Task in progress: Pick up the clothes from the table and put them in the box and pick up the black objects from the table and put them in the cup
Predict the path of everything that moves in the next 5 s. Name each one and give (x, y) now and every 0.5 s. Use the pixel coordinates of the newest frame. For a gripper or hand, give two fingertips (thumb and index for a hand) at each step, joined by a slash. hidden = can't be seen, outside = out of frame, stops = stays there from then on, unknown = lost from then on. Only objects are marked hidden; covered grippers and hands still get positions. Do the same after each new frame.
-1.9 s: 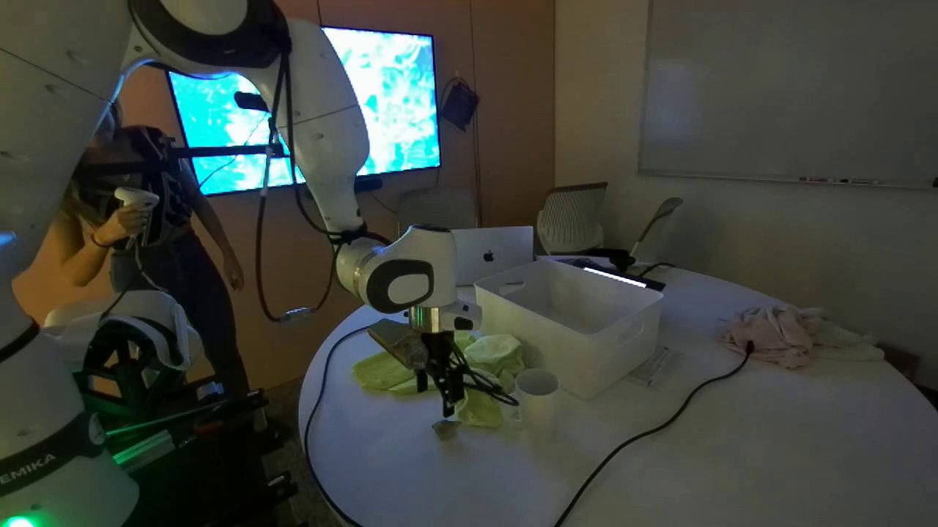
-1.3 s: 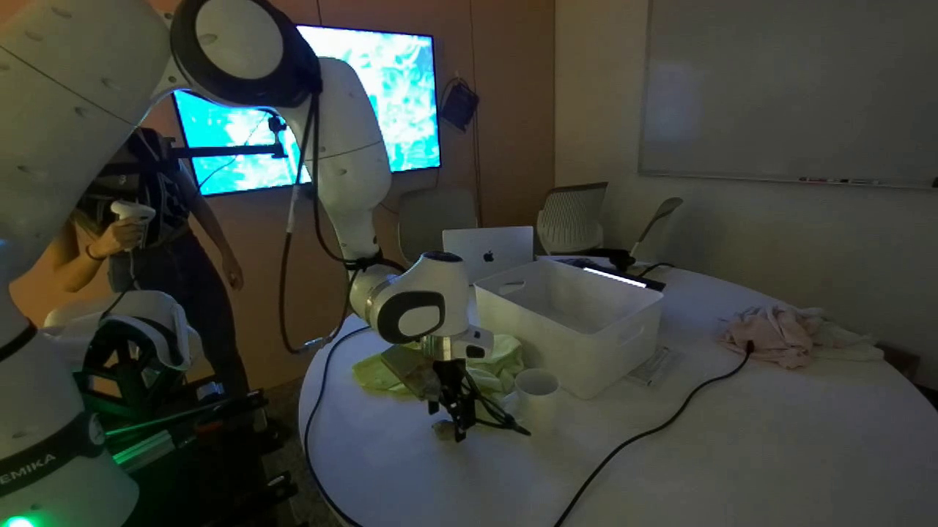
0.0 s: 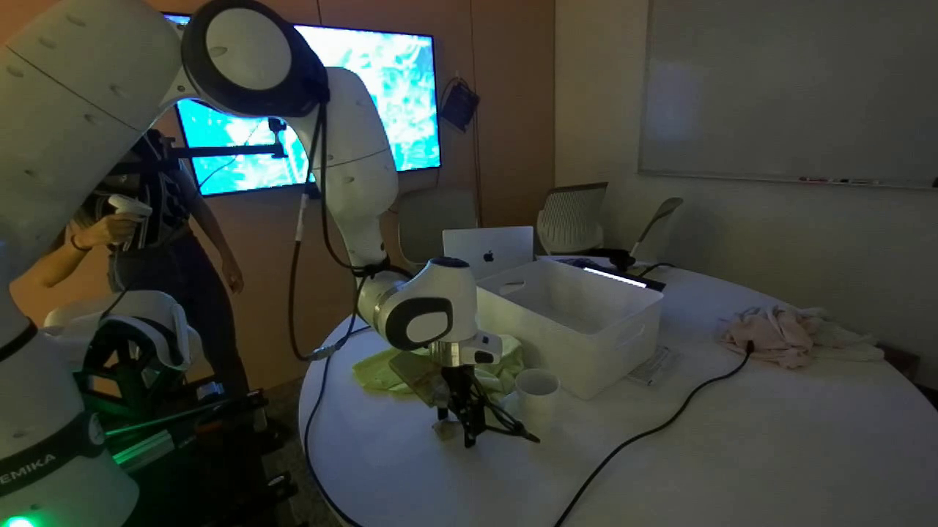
small dark object: (446, 430) (446, 430) (446, 430) (444, 430) (441, 428) (439, 423) (454, 386) (476, 356) (512, 344) (532, 352) (540, 361)
hand on the left: (130, 214)/(142, 218) (124, 210)/(137, 216) (124, 208)/(137, 214) (123, 199)/(137, 205) (122, 184)/(136, 190) (120, 164)/(135, 170) (144, 149)/(159, 155) (174, 164)/(187, 170) (183, 168)/(195, 176) stops
gripper: (470, 444)/(444, 419) (466, 446)/(439, 422) (462, 445)/(439, 425) (457, 444)/(438, 427) (440, 439)/(436, 435) (441, 434)/(436, 430) (456, 395)/(451, 393) (479, 362)/(475, 361) (517, 351)/(513, 350) (538, 361)/(533, 360) (546, 368)/(542, 367)

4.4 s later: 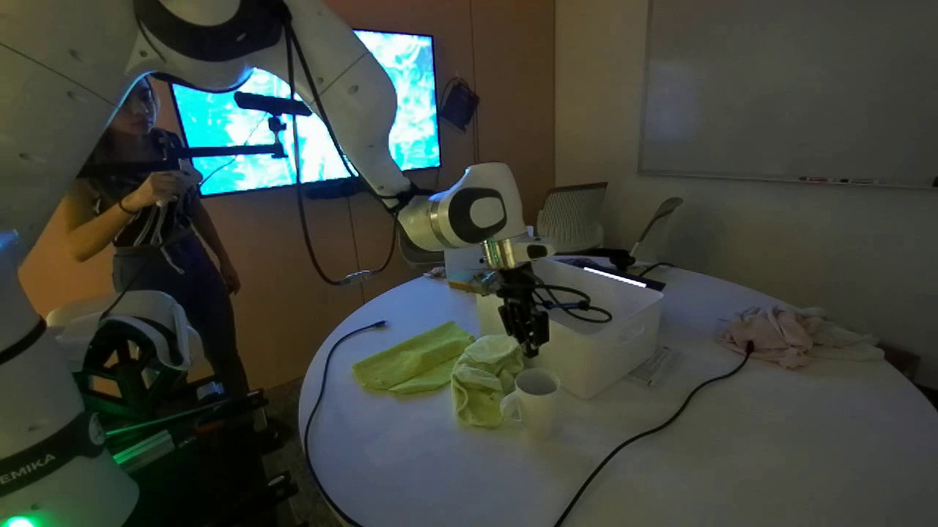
small dark object: (531, 350) (539, 359) (545, 363) hidden hidden hidden hidden hidden hidden hidden hidden
hand on the left: (182, 168)/(195, 176) (180, 170)/(194, 177) (177, 169)/(191, 177) (166, 171)/(180, 180) (158, 175)/(170, 183) (149, 178)/(161, 185) (143, 186)/(154, 194) (144, 203)/(154, 211) (142, 212)/(153, 219) (139, 215)/(151, 221) (135, 193)/(147, 199)
gripper: (535, 359)/(531, 357) (544, 368)/(540, 366) (551, 371)/(547, 369) (560, 375)/(550, 370) (568, 371)/(545, 360) (526, 365)/(503, 354) (496, 382)/(475, 367) (482, 404)/(465, 383) (480, 426)/(466, 400) (476, 430)/(465, 408) (475, 425)/(473, 419)

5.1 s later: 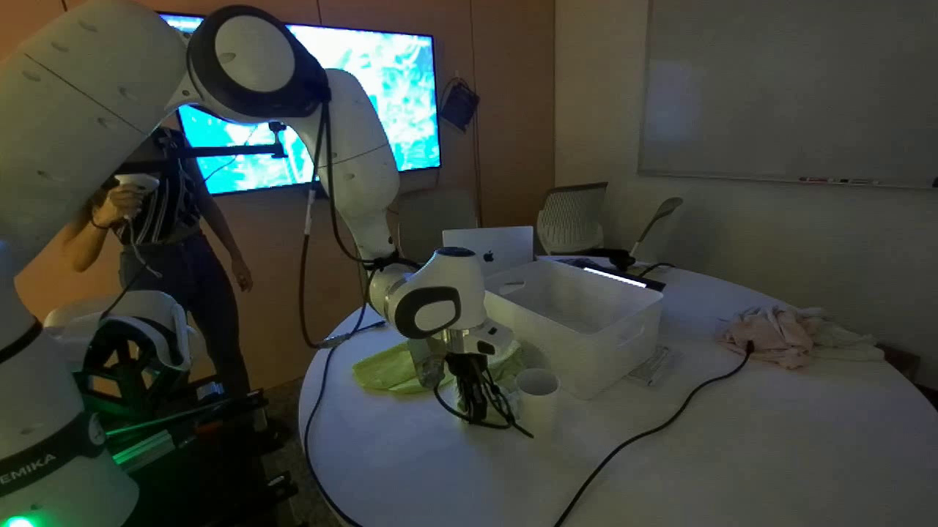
light green cloth: (487, 379) (488, 371) (486, 361) (457, 349) (416, 326) (414, 306) (448, 285) (472, 272) (486, 267) (500, 266) (512, 283)
hand on the left: (133, 184)/(145, 190) (131, 120)/(144, 127) (132, 70)/(148, 78) (154, 45)/(171, 52) (186, 34)/(203, 46) (209, 28)/(225, 39) (238, 28)/(252, 37) (254, 28)/(267, 35) outside outside outside
gripper: (475, 423)/(473, 420) (474, 393)/(472, 390) (485, 328)/(481, 327) (449, 265)/(446, 265) (417, 225)/(413, 226) (416, 196)/(412, 198) (448, 182)/(444, 183) (475, 175)/(471, 177) (495, 176)/(491, 177) (518, 182)/(514, 183) (548, 217)/(544, 217)

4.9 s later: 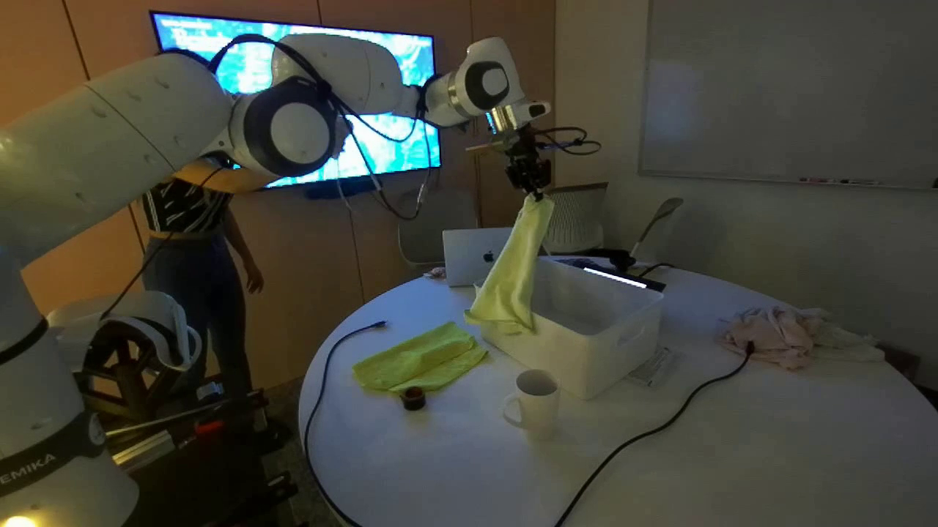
light green cloth: (510, 277) (517, 299) (515, 307) stops
gripper: (542, 201)/(539, 201) (553, 262)/(551, 261) (544, 284)/(540, 283) (538, 278)/(520, 275) (516, 261)/(490, 260) (501, 279)/(475, 278) (501, 281)/(475, 281) (503, 285)/(478, 285) (505, 295)/(481, 292) (511, 289)/(487, 286) (489, 318)/(465, 310)

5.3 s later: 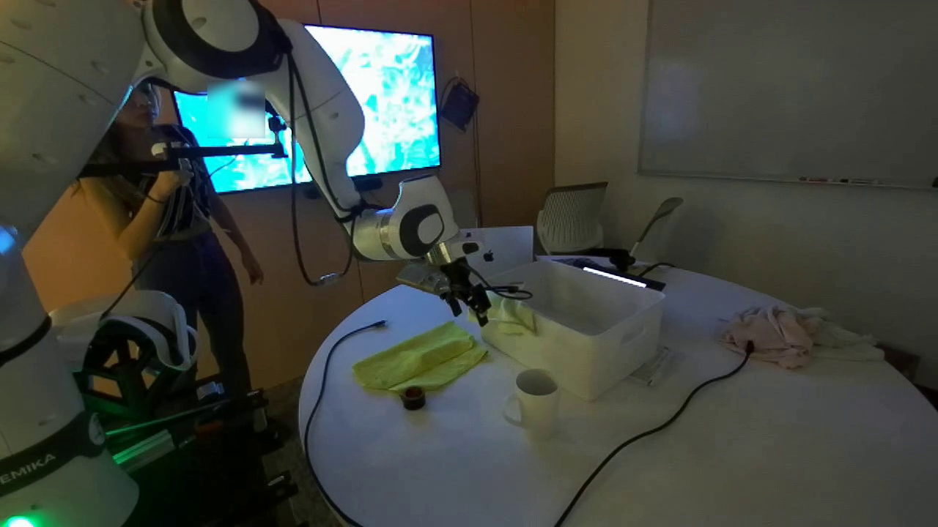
light green cloth: (513, 312) (513, 312) (513, 312) (513, 312) (513, 312) (513, 312) (515, 313) (516, 313) (518, 303) (519, 294) (526, 287)
hand on the left: (176, 154)/(189, 162) (183, 156)/(196, 164) (191, 158)/(204, 166) (198, 160)/(211, 168) (206, 165)/(218, 171) (213, 168)/(224, 174) outside outside outside outside (256, 160)/(267, 163)
hand on the right: (258, 269)/(258, 284) (262, 268)/(262, 283) (266, 267)/(266, 282) (270, 266)/(270, 280) (273, 264)/(273, 278) (275, 262)/(275, 275) (274, 264)/(274, 277) (273, 265)/(273, 278) stops
gripper: (484, 323)/(459, 315) (478, 320)/(451, 314) (478, 317)/(451, 313) (479, 310)/(455, 305) (480, 313)/(459, 306) (488, 317)/(470, 308) (493, 322)/(479, 315) (493, 319)/(488, 317) (497, 308)/(495, 307) (501, 271)/(500, 271) (511, 259)/(510, 259)

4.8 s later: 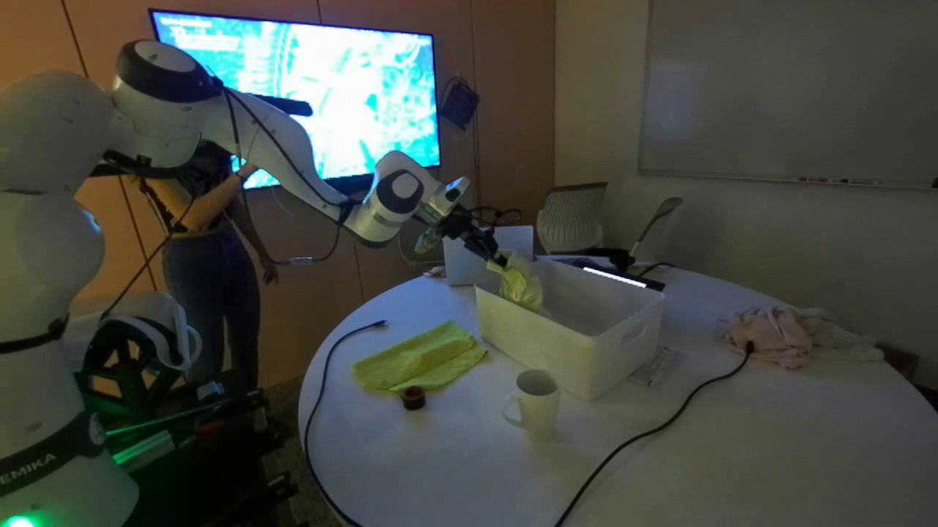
light green cloth: (520, 288) (532, 289) (535, 305) (539, 315) stops
hand on the left: (246, 164)/(256, 167) (267, 155)/(278, 160) outside outside (129, 138)/(144, 145) (132, 160)/(147, 166) (148, 183)/(159, 189) (148, 191)/(160, 198) stops
hand on the right: (273, 271)/(273, 285) (271, 270)/(271, 285) (269, 274)/(269, 288) (261, 278)/(261, 293) (257, 278)/(257, 293) stops
gripper: (505, 263)/(503, 264) (521, 253)/(520, 253) (525, 256)/(515, 258) (501, 247)/(477, 250) (477, 269)/(451, 267) (447, 343)/(422, 334) (430, 378)/(407, 364) (431, 399)/(409, 382) (432, 407)/(411, 389) (433, 415)/(411, 397) (432, 417)/(416, 404)

